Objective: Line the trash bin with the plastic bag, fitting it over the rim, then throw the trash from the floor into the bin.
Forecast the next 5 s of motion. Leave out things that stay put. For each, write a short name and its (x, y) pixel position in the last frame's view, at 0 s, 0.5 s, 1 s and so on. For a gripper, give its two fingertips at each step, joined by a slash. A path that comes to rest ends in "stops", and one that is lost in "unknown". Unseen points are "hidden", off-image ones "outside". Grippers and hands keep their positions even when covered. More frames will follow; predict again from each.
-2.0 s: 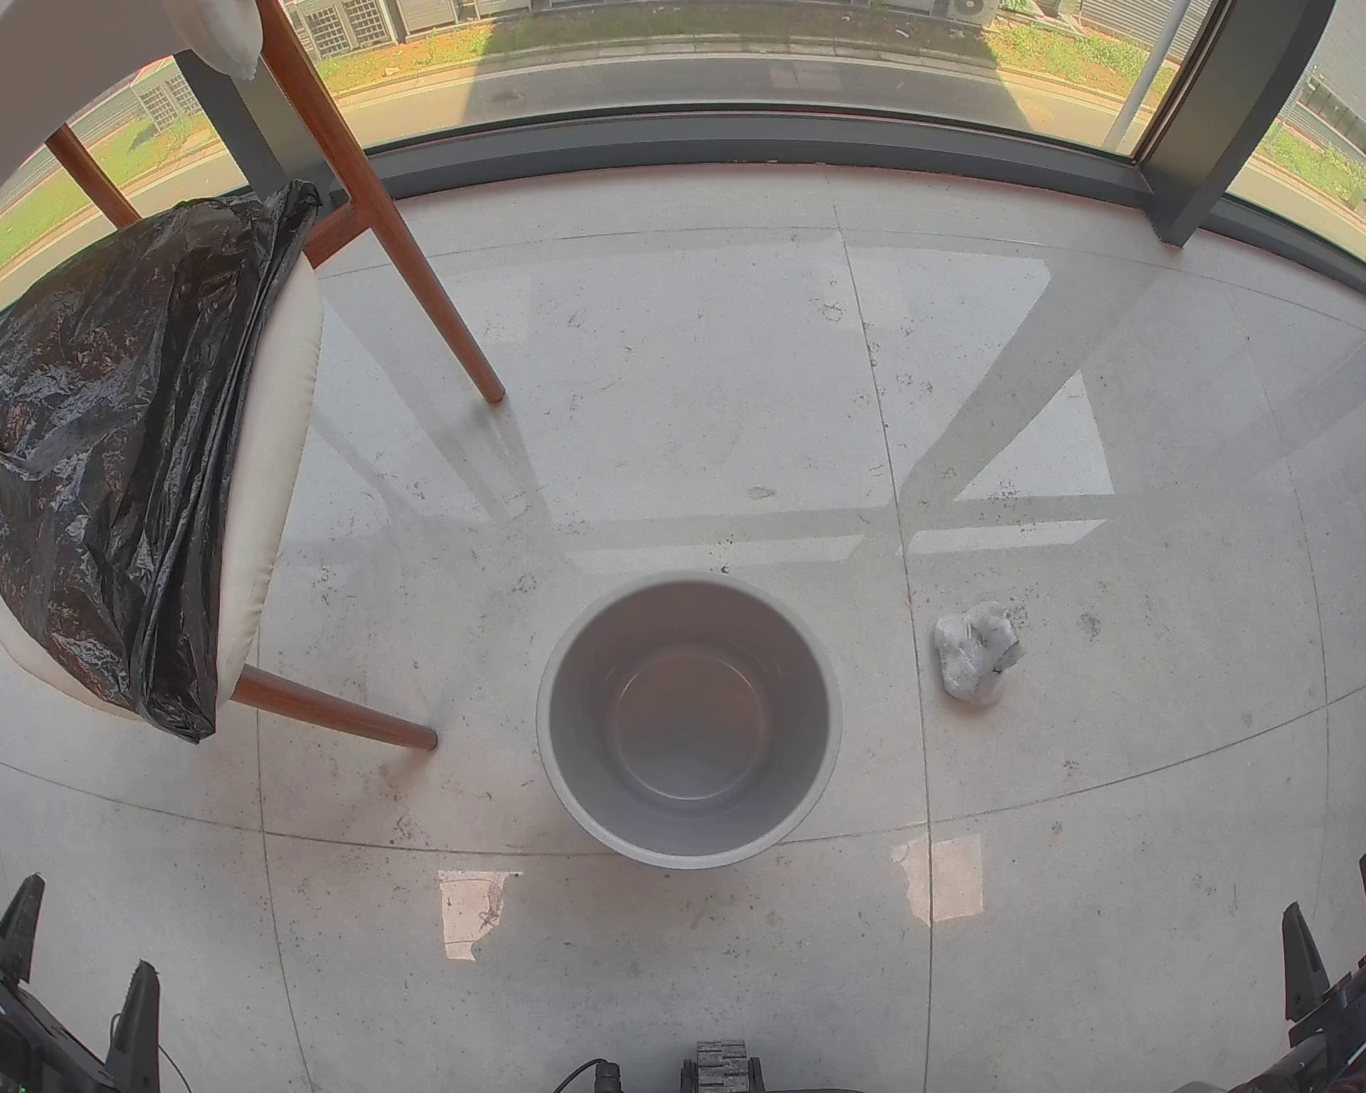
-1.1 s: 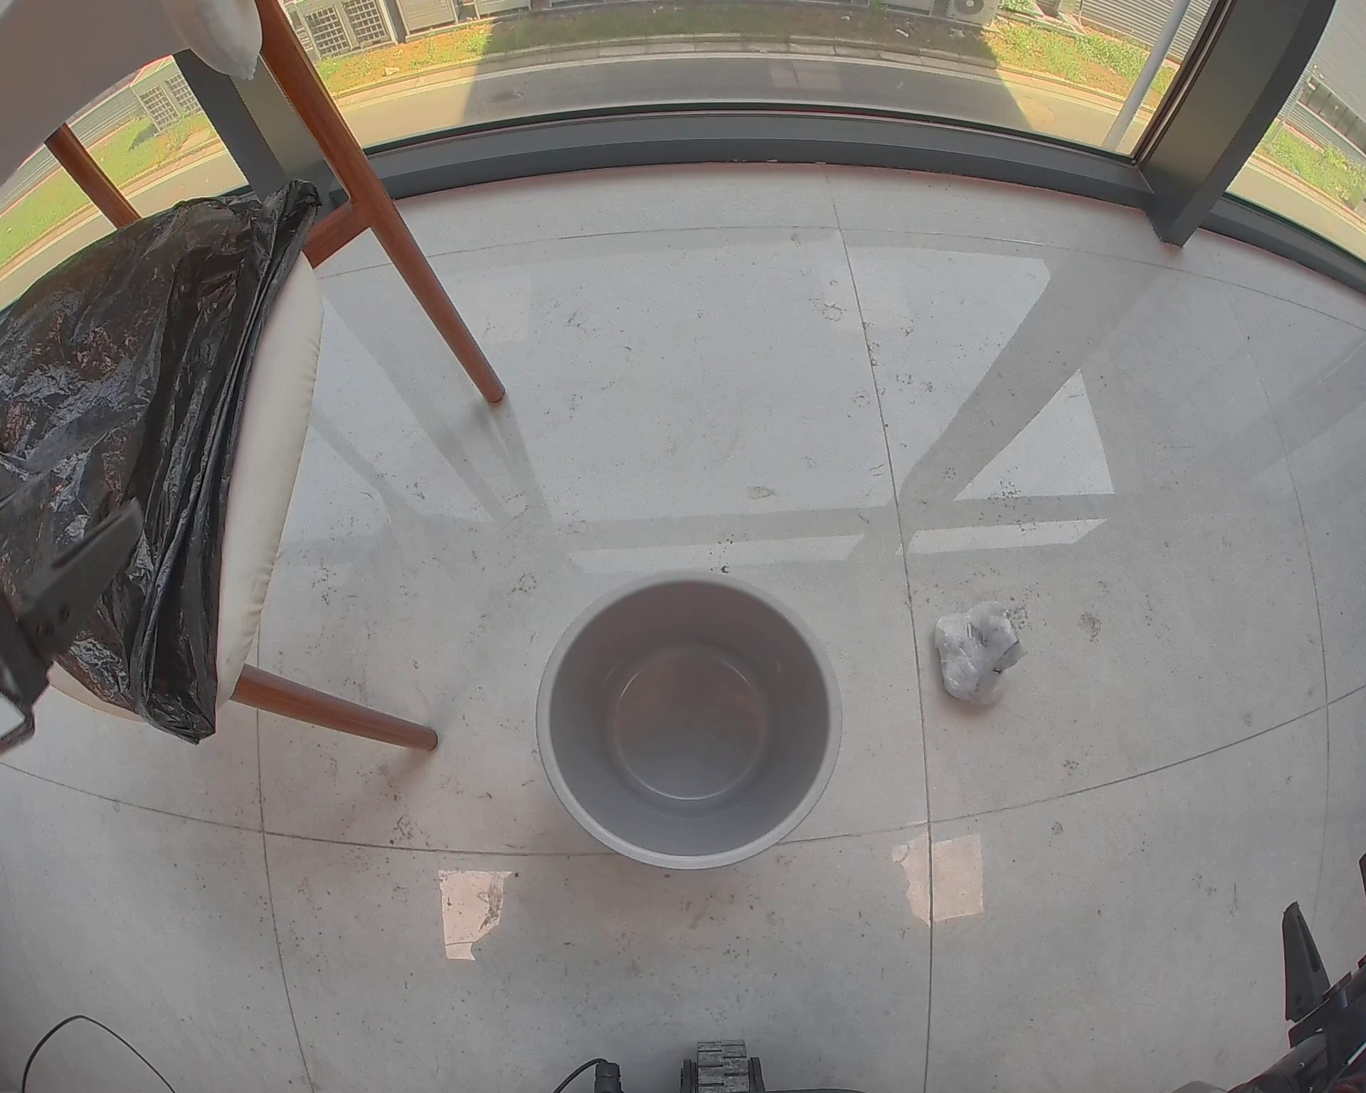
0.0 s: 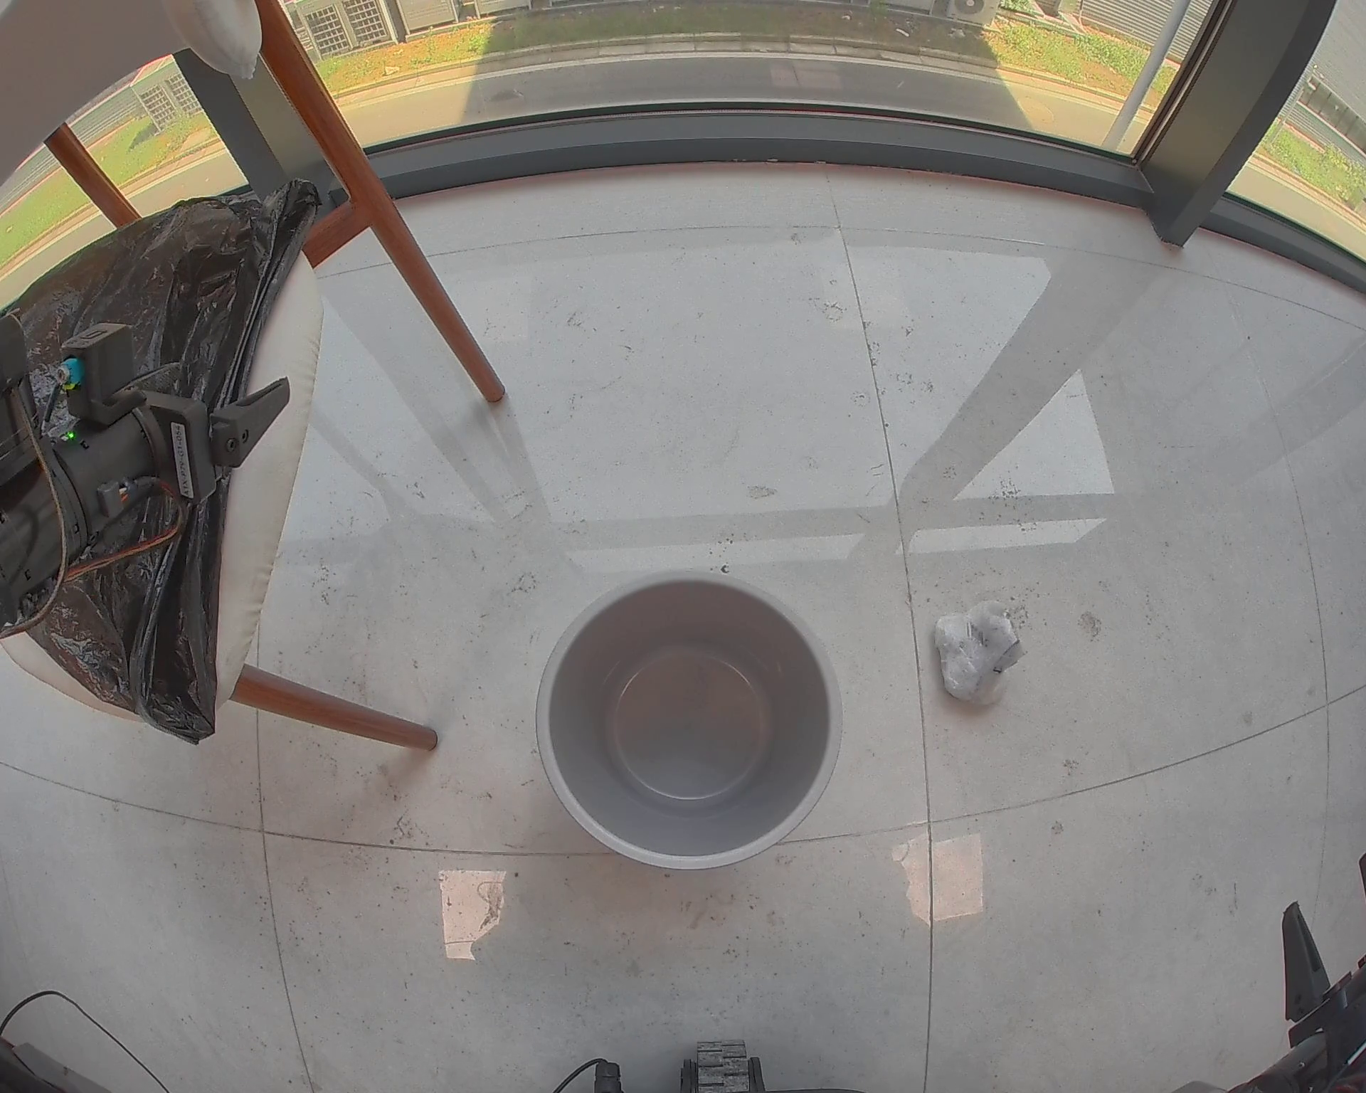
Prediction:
black plastic bag: (141, 444) (141, 444) (141, 467) (141, 490) (145, 510) (179, 518) (279, 529) (441, 568) (616, 655) (719, 758) (683, 731)
robot's left gripper: (173, 375)/(277, 389) (197, 373)/(300, 387) (249, 391)/(255, 392) (244, 407)/(250, 408) (224, 412)/(228, 409) (260, 392)/(262, 388) (386, 458)/(387, 453) (552, 647)/(555, 649) (741, 776)/(749, 781) (850, 806)/(859, 811) (752, 701)/(759, 705)

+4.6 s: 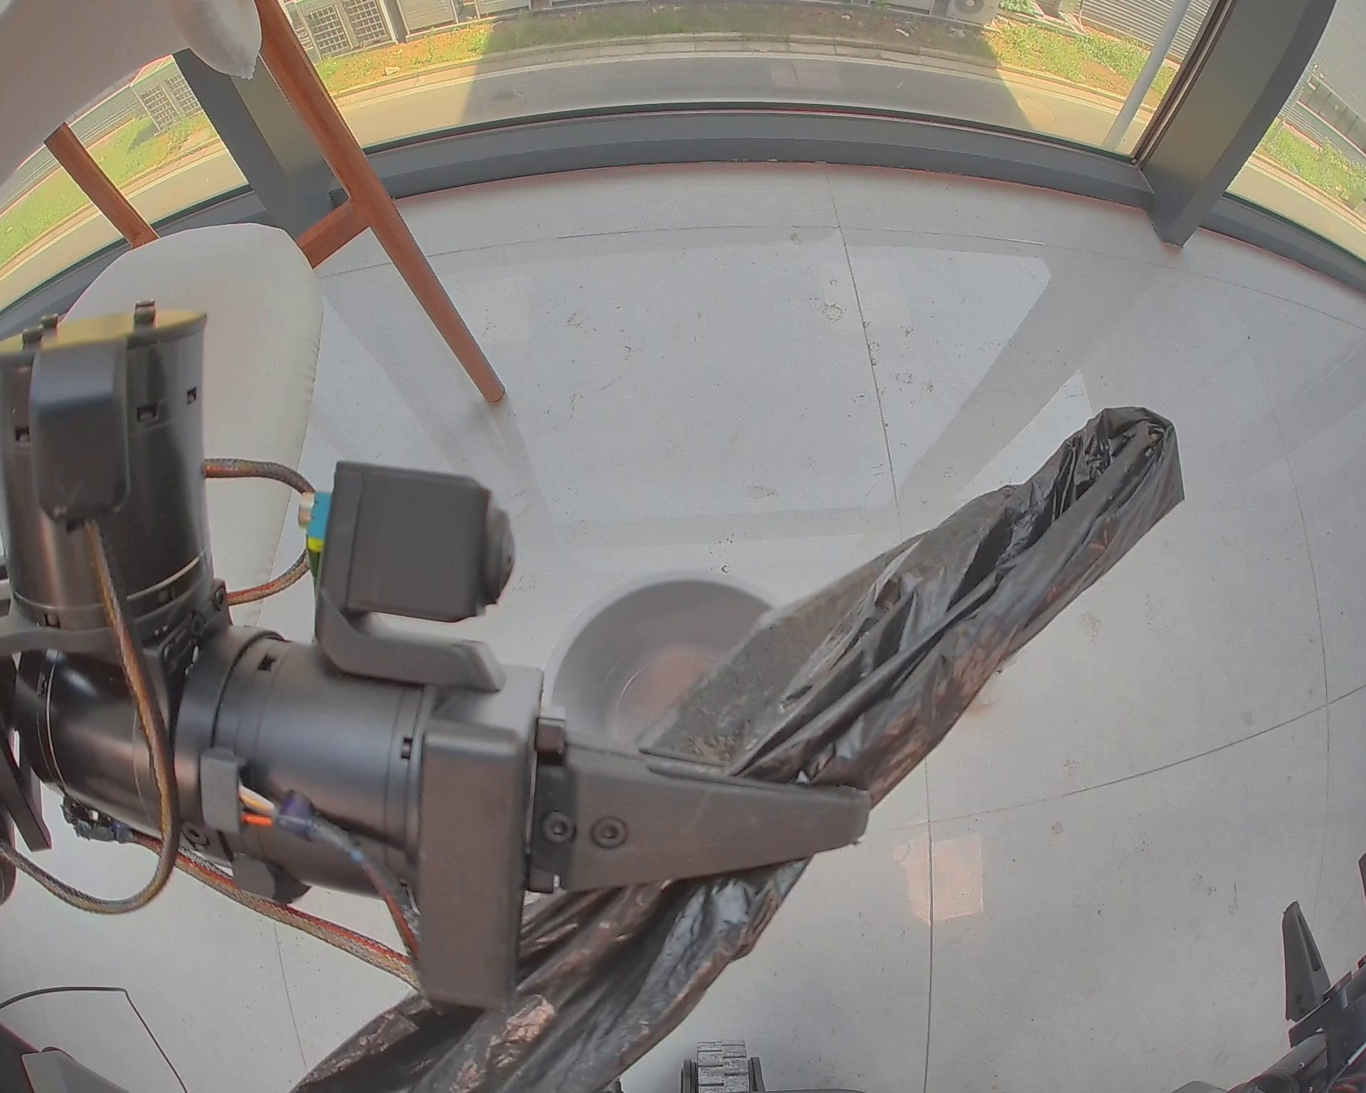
black plastic bag: (736, 779) (670, 719) (629, 697) (628, 732) (696, 694) (691, 729) (688, 758) (694, 760) (700, 763) stops
robot's left gripper: (850, 800)/(860, 806) (720, 662)/(727, 666) (667, 585)/(673, 588) (698, 696)/(704, 700) (778, 643)/(785, 647) (758, 659)/(766, 663) (750, 758)/(758, 764) (757, 760)/(765, 767) (763, 778)/(771, 785) stops
robot's right gripper: (1292, 909)/(1362, 864) (1292, 909)/(1362, 864) (1292, 909)/(1362, 864) (1292, 909)/(1362, 864) (1292, 909)/(1362, 864) (1292, 910)/(1362, 864) (1290, 912)/(1361, 865) (1335, 833)/outside (1168, 687)/(1194, 719) (979, 601)/(1042, 669) (912, 587)/(989, 653)

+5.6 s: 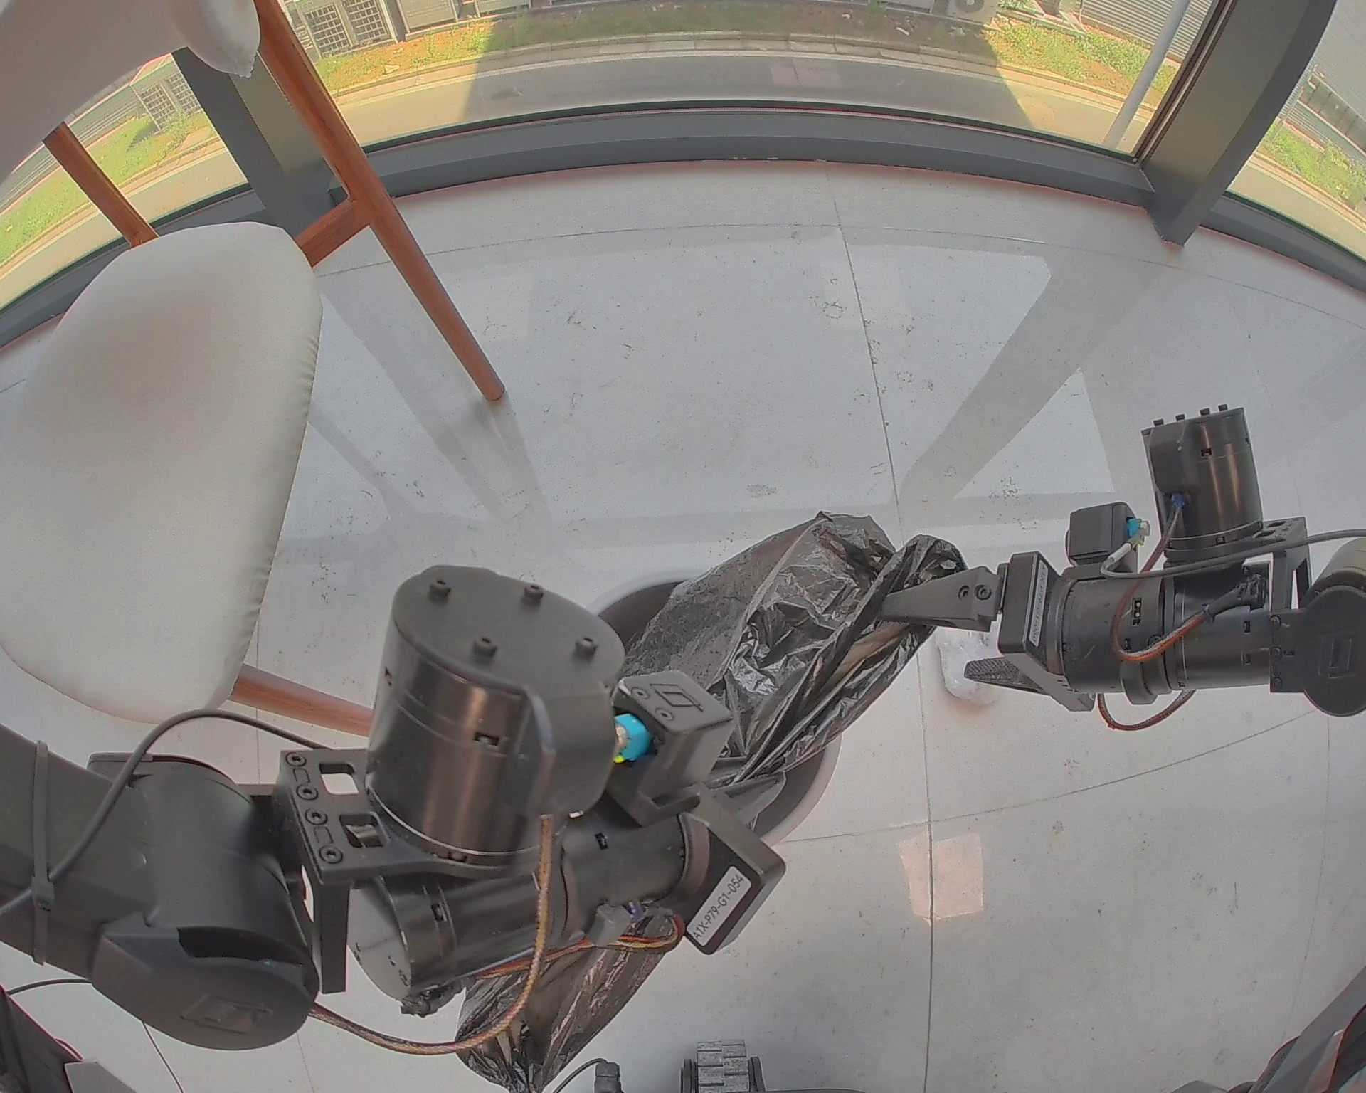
black plastic bag: (700, 758) (696, 760) (696, 767) (704, 763) (747, 734) (756, 730) stops
robot's left gripper: (760, 770)/(768, 777) (759, 773)/(767, 780) (759, 777)/(767, 783) (757, 781)/(768, 790) (664, 739)/(799, 845) (666, 740)/(792, 837) (699, 737)/(808, 828) (687, 714)/(795, 796) (679, 705)/(790, 786) (703, 740)/(751, 775) (699, 763)/(704, 766)
robot's right gripper: (888, 615)/(969, 672) (872, 612)/(940, 657) (876, 654)/(880, 657) (873, 659)/(878, 661) (873, 649)/(878, 651) (876, 645)/(880, 647) (878, 625)/(882, 627) (872, 614)/(877, 616) (874, 616)/(879, 618) stops

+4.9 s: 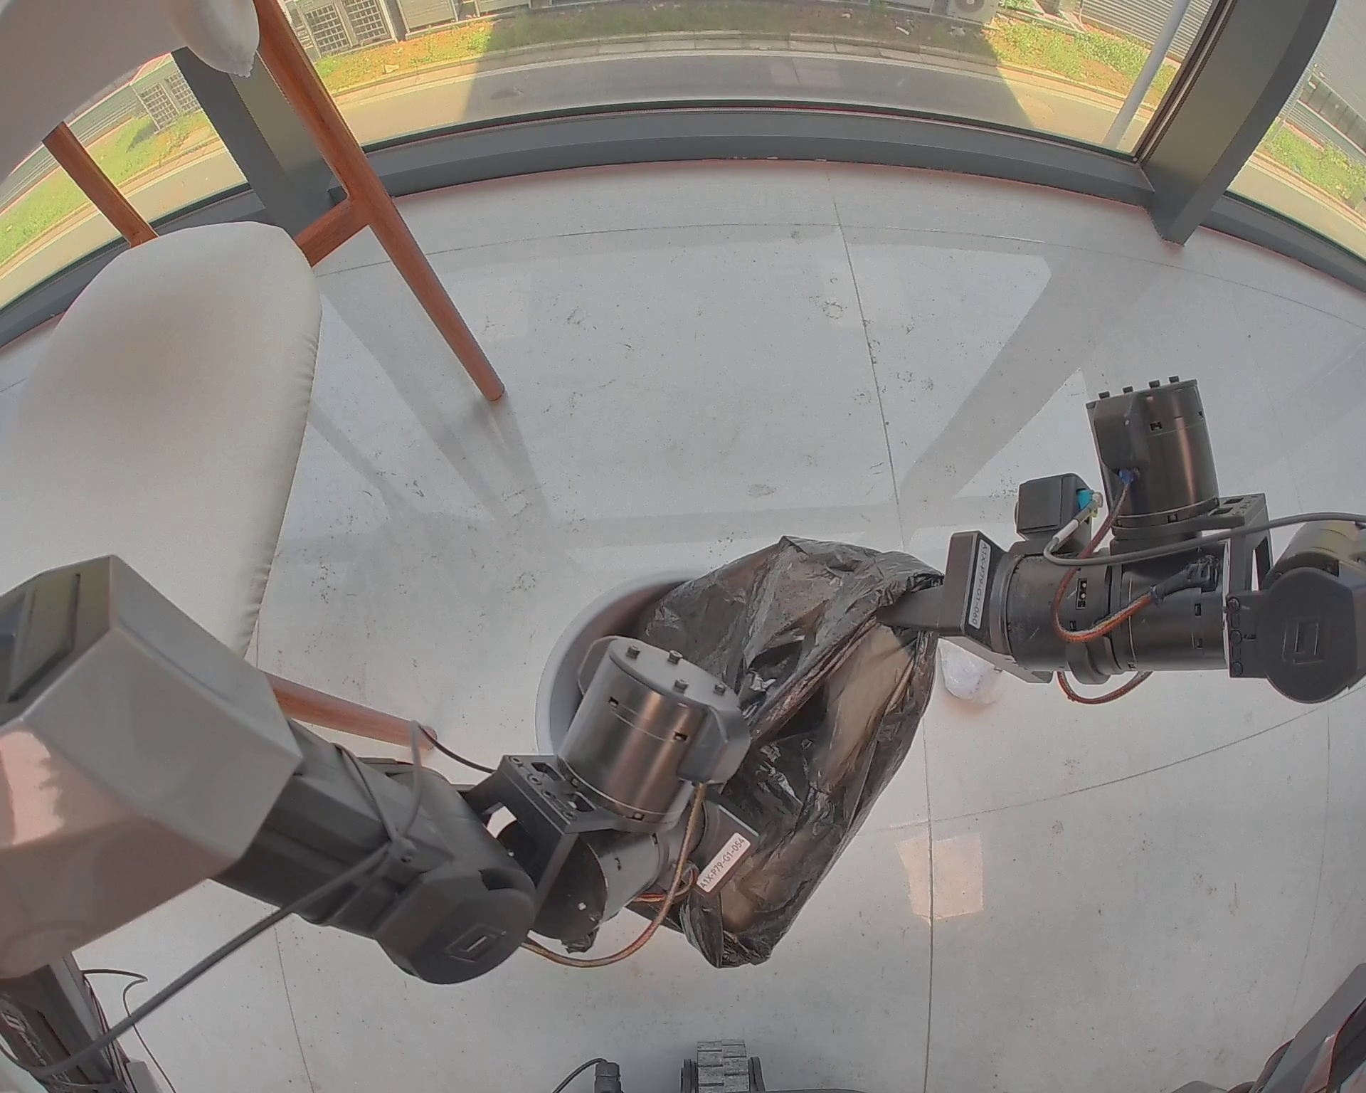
black plastic bag: (756, 730) (751, 704) (744, 689) (741, 681) (726, 662) (711, 658) (698, 665) (688, 675) (689, 687) stops
robot's left gripper: (705, 775)/(710, 779) (702, 660)/(707, 663) (658, 583)/(664, 586) (617, 552)/(623, 555) (614, 518)/(620, 520) (590, 520)/(596, 522) (573, 542)/(579, 544) (532, 541)/(558, 548) (476, 568)/(596, 592) (522, 621)/(659, 652) (563, 694)/(694, 724)
robot's right gripper: (883, 618)/(887, 621) (892, 609)/(896, 609) (921, 569)/(926, 570) (908, 561)/(912, 561) (867, 539)/(888, 540) (850, 611)/(932, 606) (896, 649)/(973, 634) (912, 674)/(987, 654) (915, 685)/(990, 664) stops

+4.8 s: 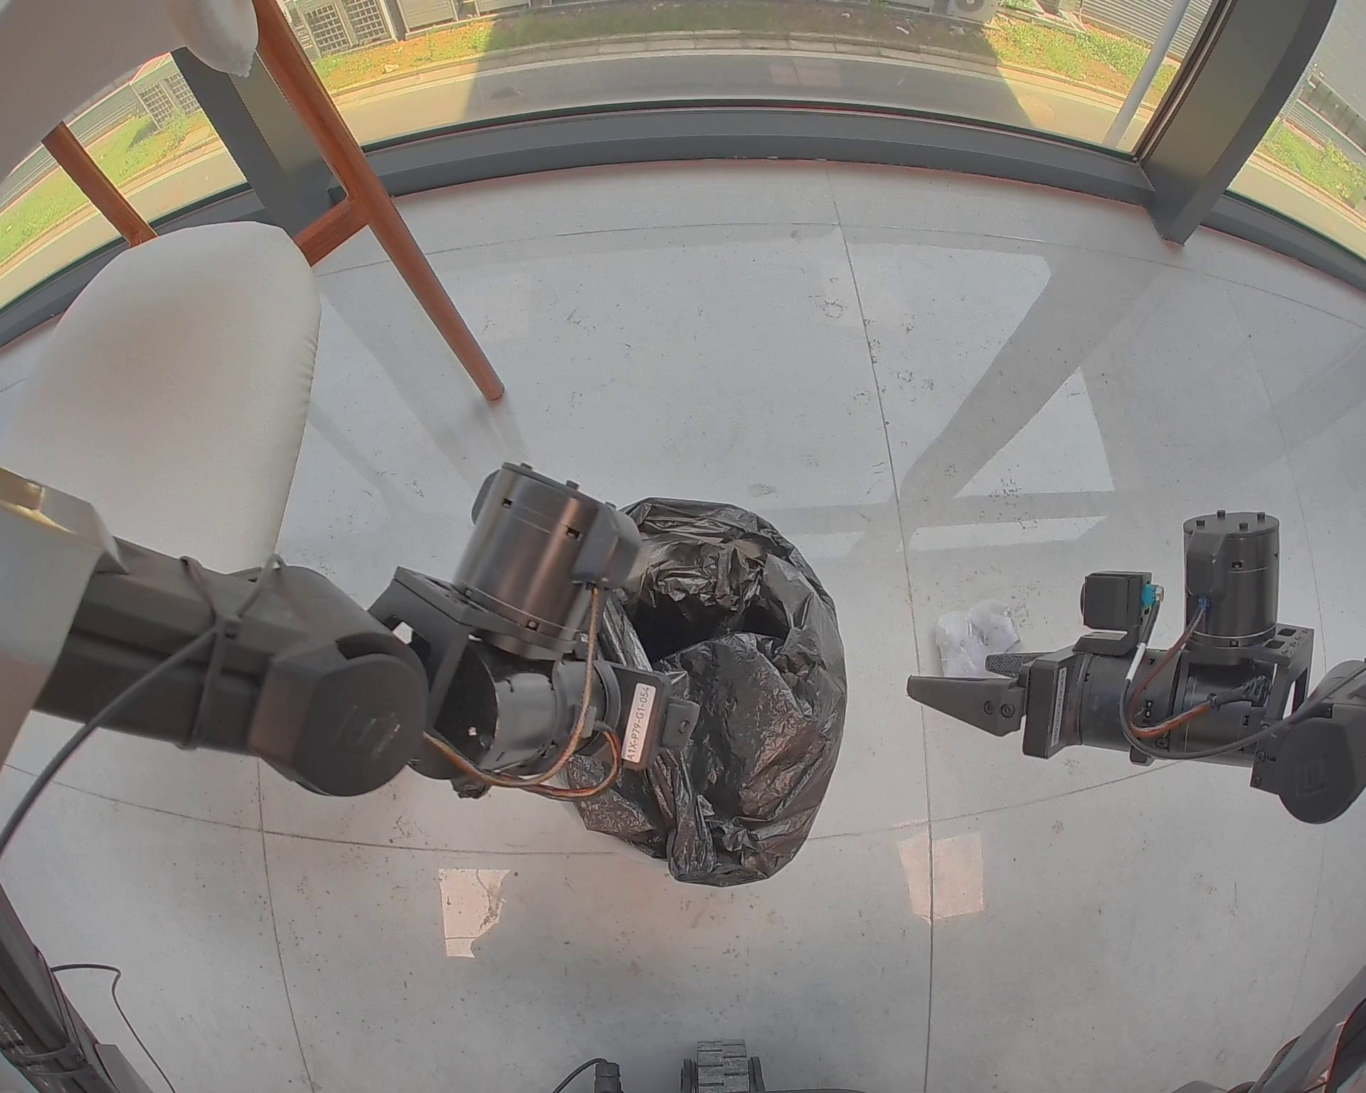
black plastic bag: (689, 687) (690, 687) (691, 687) (690, 683) (688, 679) (684, 686) (679, 704) (679, 712) (679, 720) stops
robot's left gripper: (547, 677)/(681, 711) (585, 686)/(713, 710) (596, 683)/(719, 696) (644, 694)/(659, 695) (622, 671)/(628, 672) (529, 689)/(535, 688) (511, 751)/(517, 751) (437, 794)/(556, 800) (418, 800)/(533, 803) (380, 773)/(487, 778) (416, 815)/(527, 831)

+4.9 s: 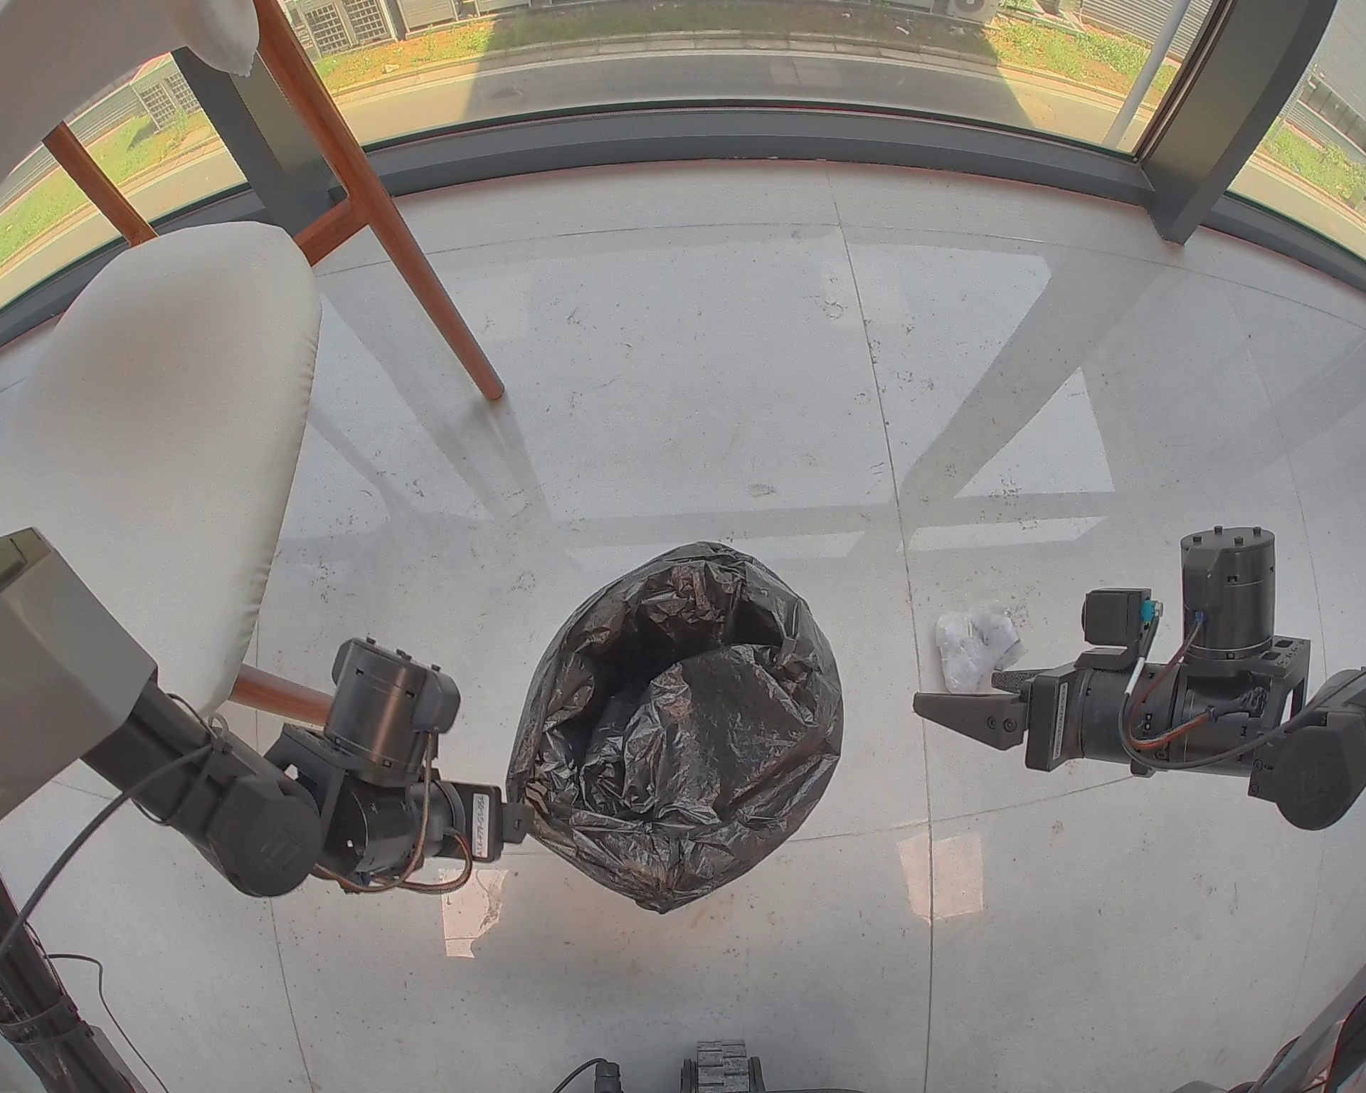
crumpled white trash: (975, 653) (975, 653) (975, 653) (975, 653) (975, 653) (975, 653) (975, 653) (975, 653) (997, 613) (1018, 544) (884, 595)
robot's left gripper: (410, 800)/(521, 813) (409, 791)/(517, 800) (396, 771)/(504, 773) (405, 754)/(522, 762) (410, 592)/(532, 601) (399, 549)/(525, 575) (376, 523)/(500, 547) (365, 512)/(488, 532) (363, 503)/(485, 522) (359, 500)/(479, 532) (352, 503)/(471, 541)
robot's right gripper: (920, 707)/(995, 685) (922, 706)/(997, 685) (924, 706)/(998, 685) (1003, 664)/(1074, 664) (1014, 637)/(1085, 648) (1000, 624)/(1068, 636) (978, 619)/(1044, 631) (986, 631)/(1000, 634) (1012, 596)/(1018, 597) (1031, 516)/(1036, 518) (897, 563)/(905, 564)

